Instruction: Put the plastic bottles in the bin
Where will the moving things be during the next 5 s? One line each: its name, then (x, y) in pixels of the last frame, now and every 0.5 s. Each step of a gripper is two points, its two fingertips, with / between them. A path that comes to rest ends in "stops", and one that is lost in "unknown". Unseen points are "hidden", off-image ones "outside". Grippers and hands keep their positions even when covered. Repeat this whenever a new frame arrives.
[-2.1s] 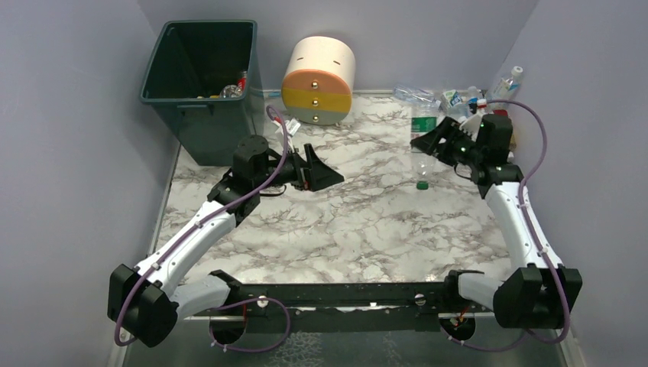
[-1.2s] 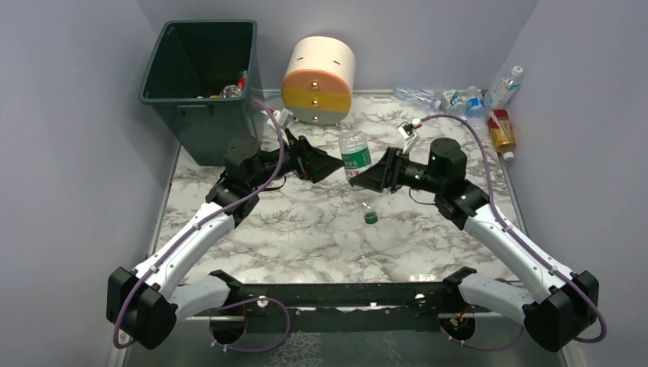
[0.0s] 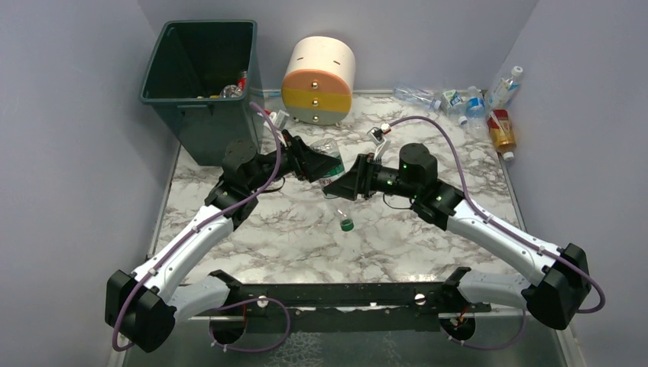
clear bottle with green label and green cap: (332, 180) (334, 182) (335, 182) (336, 168) (323, 115) (270, 63) (213, 44) (183, 47) (187, 61) (193, 76) (199, 91)
left gripper: (340, 162)/(315, 146) (342, 162)/(316, 146) (343, 162)/(318, 145) (344, 147)/(321, 133) (330, 94)/(305, 83) (269, 39)/(245, 36) (204, 18)/(185, 26) (171, 22)/(155, 34) (174, 37)/(159, 45) (179, 35)/(153, 39) (183, 29)/(144, 29)
right gripper: (322, 190)/(347, 173) (322, 192)/(350, 171) (331, 194)/(367, 165) (352, 196)/(391, 166) (356, 207)/(392, 176) (358, 217)/(393, 185) (358, 225)/(392, 191) (357, 230)/(390, 195) (355, 231)/(387, 195) stops

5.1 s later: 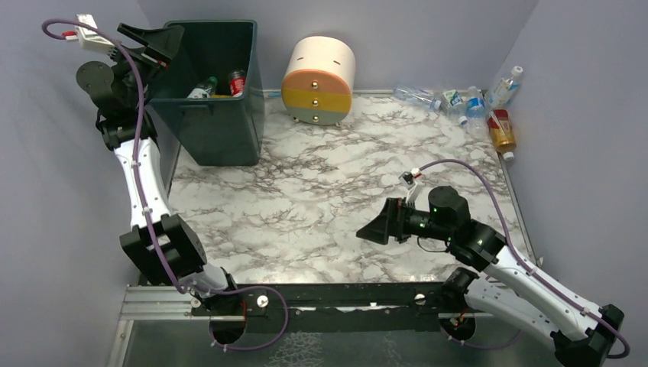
left gripper: (184, 27)/(142, 27) (230, 81)/(183, 72) (282, 143)/(240, 124) (324, 183)/(292, 158) (364, 220)/(342, 189) (361, 215)/(340, 185) (357, 211)/(337, 181) (353, 209)/(333, 179) (349, 208)/(330, 177) stops
right gripper: (355, 235)/(388, 199) (353, 239)/(382, 202) (351, 240)/(376, 204) (349, 239)/(374, 202) (348, 237)/(373, 200) (344, 238)/(361, 199) (340, 237)/(350, 199) (337, 235)/(345, 197) (334, 233)/(342, 195) stops

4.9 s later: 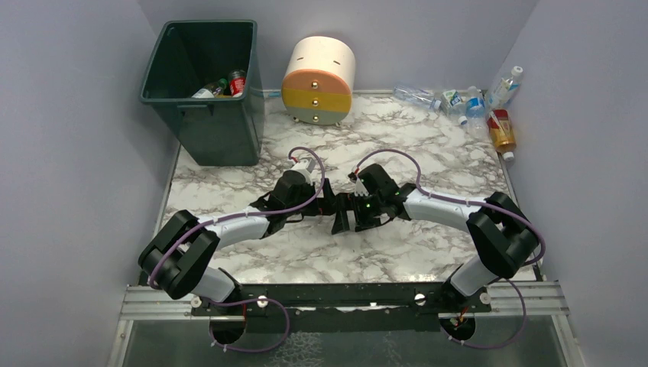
left gripper: (346, 208)/(327, 178) (346, 208)/(327, 178) (346, 208)/(327, 178) (347, 208)/(327, 179) (354, 210)/(333, 180) (361, 212)/(339, 182) (364, 214)/(343, 182) (362, 215)/(342, 183) stops
right gripper: (331, 233)/(339, 194) (331, 233)/(339, 194) (331, 233)/(339, 194) (333, 230)/(342, 191) (362, 183)/(378, 149) (392, 135)/(414, 108) (431, 109)/(455, 82) (440, 114)/(462, 87) (444, 117)/(463, 92) (448, 116)/(468, 92) (448, 119)/(466, 99)

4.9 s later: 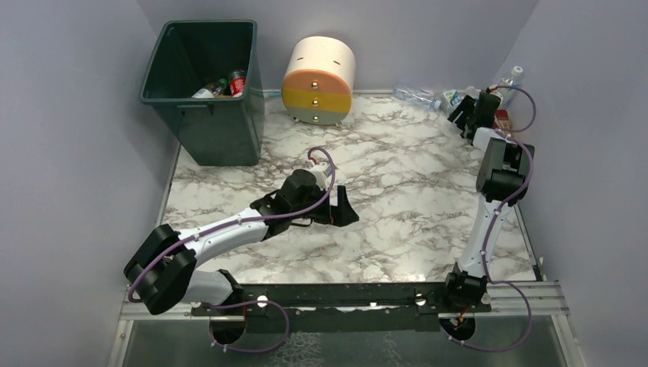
clear bottle with white, blue and green label: (455, 104) (455, 104) (454, 105) (450, 107) (439, 107) (427, 115) (397, 137) (356, 165) (346, 177) (342, 189) (343, 199)
left gripper: (359, 219)/(342, 186) (360, 218)/(343, 185) (360, 217)/(344, 184) (358, 218)/(341, 185) (355, 219)/(334, 186) (350, 218)/(328, 187) (346, 218)/(322, 188) (343, 219)/(316, 190) (348, 216)/(319, 187) (348, 211)/(319, 182) (347, 208)/(320, 179)
right gripper: (448, 119)/(467, 96) (449, 121)/(465, 103) (449, 122)/(464, 106) (446, 129)/(462, 113) (439, 131)/(455, 117) (429, 142)/(447, 131) (405, 163)/(423, 153) (373, 189)/(389, 177) (367, 200)/(383, 188) (364, 212)/(380, 199) (364, 222)/(380, 208)

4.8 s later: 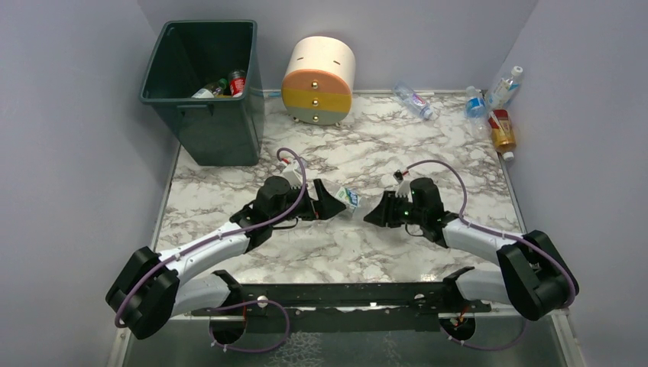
clear bottle with white, blue and green label: (342, 196) (344, 203) (346, 205) (342, 210) (341, 212) (341, 212) (341, 211) (343, 209) (346, 209) stops
left gripper: (346, 207)/(318, 178) (347, 209)/(322, 179) (349, 211)/(324, 181) (349, 211)/(324, 181) (349, 211)/(324, 181) (349, 211)/(324, 181) (349, 211)/(324, 182) (350, 211)/(326, 182) (356, 209)/(334, 177) (359, 206)/(338, 175) (359, 204)/(340, 173)
right gripper: (363, 219)/(379, 205) (366, 225)/(381, 211) (367, 227)/(381, 213) (363, 226)/(382, 203) (363, 223)/(383, 198) (363, 219)/(384, 194) (363, 217)/(383, 193) (365, 223)/(383, 205) (362, 229)/(379, 211) (355, 229)/(374, 208) (352, 232)/(370, 209)

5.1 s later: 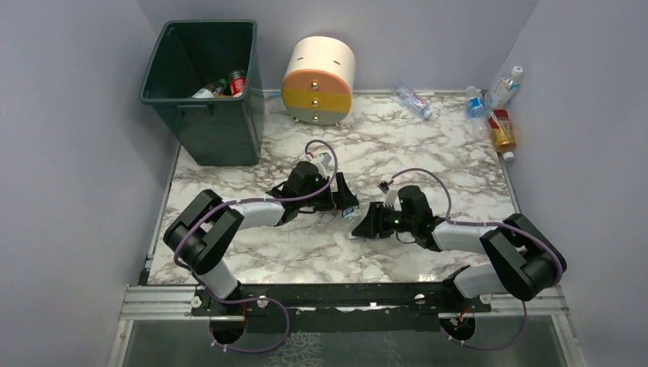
right gripper: (351, 233)/(369, 209) (349, 230)/(370, 201) (351, 231)/(371, 201) (350, 230)/(370, 200) (348, 226)/(369, 196) (346, 224)/(366, 193) (345, 223)/(364, 191) (341, 220)/(361, 187) stops

